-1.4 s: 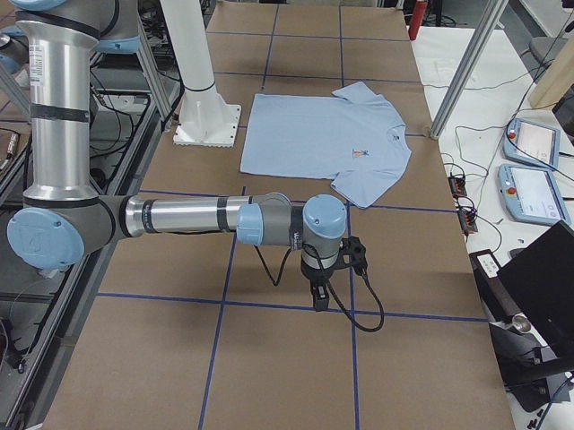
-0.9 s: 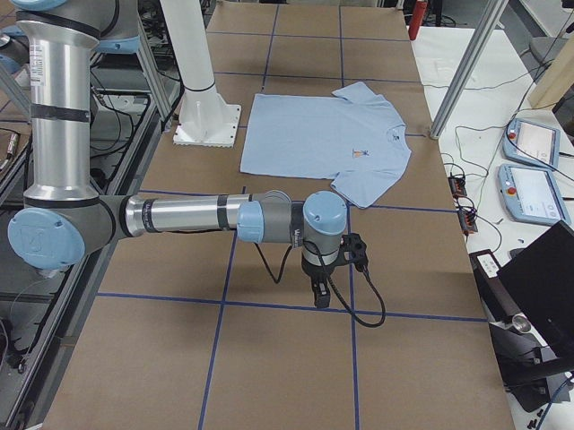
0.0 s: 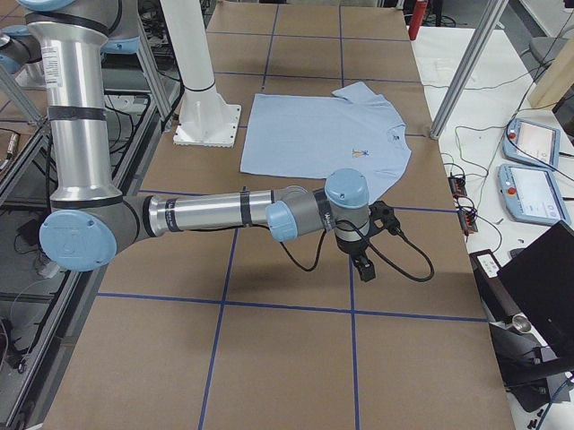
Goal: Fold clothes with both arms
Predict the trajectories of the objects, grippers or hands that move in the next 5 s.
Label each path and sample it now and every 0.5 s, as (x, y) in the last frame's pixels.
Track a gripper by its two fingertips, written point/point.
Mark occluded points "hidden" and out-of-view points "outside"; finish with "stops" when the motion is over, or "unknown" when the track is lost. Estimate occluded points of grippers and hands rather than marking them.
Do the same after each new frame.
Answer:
robot's right gripper: (349, 250)/(365, 276) (364, 220)/(375, 246) (368, 189)/(370, 209) (372, 191)/(373, 207) (367, 194)/(368, 208) (365, 197)/(366, 209) (367, 203)/(367, 203) (369, 182)/(369, 182) (366, 145)/(366, 146) (360, 137)/(360, 137) (361, 128)/(360, 135)

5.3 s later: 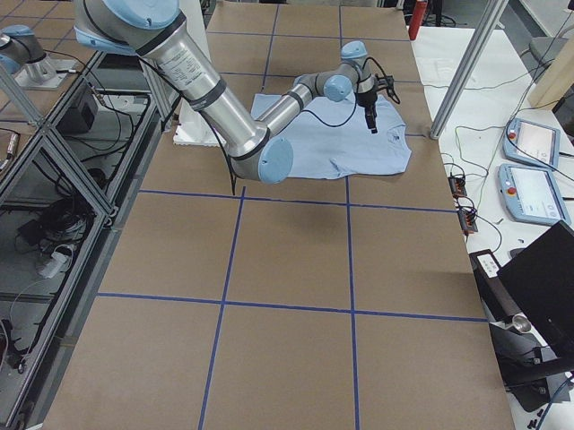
robot's left gripper: outside (363, 17)/(360, 23) (366, 56)/(366, 60) (364, 73)/(365, 77) (361, 80)/(362, 84) (359, 82)/(360, 87) (360, 84)/(360, 86) (362, 85)/(362, 85) (361, 93)/(361, 93) (362, 102)/(362, 102) (360, 108)/(360, 108)
robot's right gripper: (374, 119)/(375, 133) (390, 124)/(395, 140) (389, 147)/(398, 166) (387, 152)/(396, 171) stops

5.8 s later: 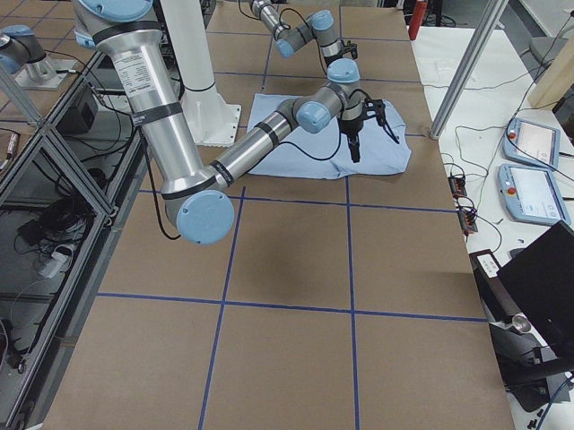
robot's left gripper: (343, 88)/(343, 96) (316, 79)/(314, 86) (284, 77)/(283, 84) (259, 89)/(260, 94) (256, 93)/(256, 98) (257, 93)/(257, 98) (257, 94)/(257, 99) (257, 96)/(257, 100) (257, 97)/(257, 97) (259, 94)/(259, 94) (263, 93)/(263, 93)
robot's right gripper: (352, 141)/(355, 161) (304, 132)/(300, 150) (268, 129)/(259, 148) (263, 130)/(254, 148) (262, 129)/(254, 148) (262, 129)/(253, 147) (262, 129)/(253, 147) (262, 129)/(253, 147) (262, 129)/(253, 148) (258, 140)/(248, 156) (252, 149)/(241, 163)

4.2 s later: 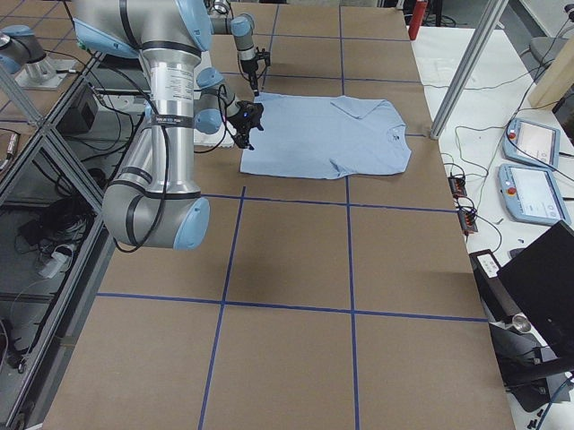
light blue T-shirt: (326, 136) (326, 136) (326, 136) (326, 136) (326, 136) (326, 136) (326, 136) (326, 134) (315, 130) (309, 127) (317, 130)
robot's left gripper: (257, 96)/(257, 97) (260, 93)/(260, 94) (264, 93)/(264, 93) (265, 92)/(265, 92) (265, 92)/(265, 92) (265, 92)/(265, 92) (265, 92)/(265, 92) (264, 90)/(264, 90) (250, 64)/(250, 64) (258, 46)/(258, 46) (305, 51)/(305, 51)
robot's right gripper: (261, 132)/(253, 150) (255, 145)/(245, 160) (249, 150)/(239, 164) (247, 160)/(237, 172) (246, 163)/(238, 173) (246, 167)/(242, 172) (246, 169)/(245, 171) (249, 161)/(248, 162) (240, 127)/(240, 127) (254, 109)/(253, 109) (289, 109)/(289, 110)

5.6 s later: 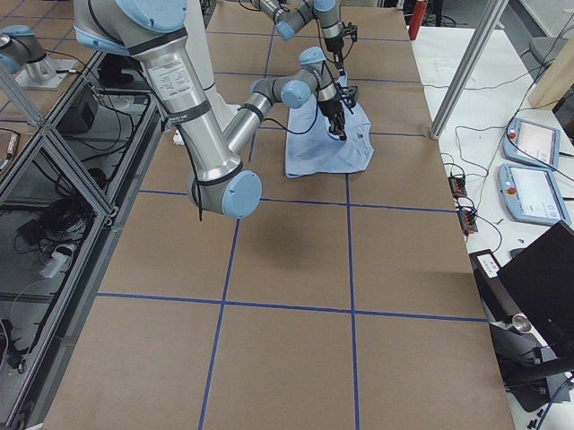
light blue T-shirt: (327, 133) (329, 134) (330, 134) (331, 134) (331, 134) (331, 134) (331, 134) (331, 134) (331, 134) (339, 125) (348, 114)
robot's left gripper: (343, 77)/(343, 77) (355, 93)/(355, 93) (356, 95)/(356, 96) (354, 91)/(353, 97) (327, 81)/(323, 88) (305, 88)/(302, 94) (302, 93)/(300, 98) (301, 96)/(300, 99) (301, 97)/(301, 97) (318, 86)/(318, 87) (360, 74)/(359, 74)
robot's right gripper: (346, 141)/(345, 141) (360, 160)/(360, 160) (362, 165)/(362, 165) (363, 161)/(362, 169) (365, 150)/(362, 166) stops

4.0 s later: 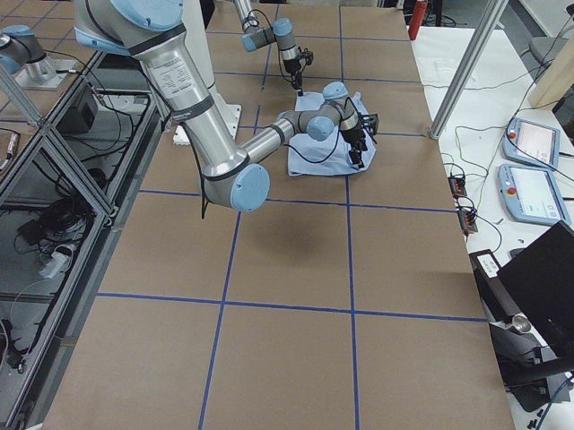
light blue T-shirt: (331, 134) (340, 124) (349, 113) (357, 103) (358, 103) (358, 104) (359, 104) (359, 104) (355, 106) (348, 111) (337, 118)
robot's left gripper: (301, 96)/(301, 96) (322, 85)/(322, 85) (363, 74)/(363, 74) (387, 72)/(386, 72) (385, 64)/(382, 73) stops
robot's right gripper: (365, 152)/(362, 167) (365, 152)/(362, 167) (365, 152)/(362, 167) (365, 149)/(362, 164) (358, 135)/(352, 150) (344, 128)/(337, 138) (338, 130)/(331, 138) (334, 129)/(328, 136) (332, 130)/(332, 130) (321, 128)/(321, 128) (279, 123)/(278, 123)

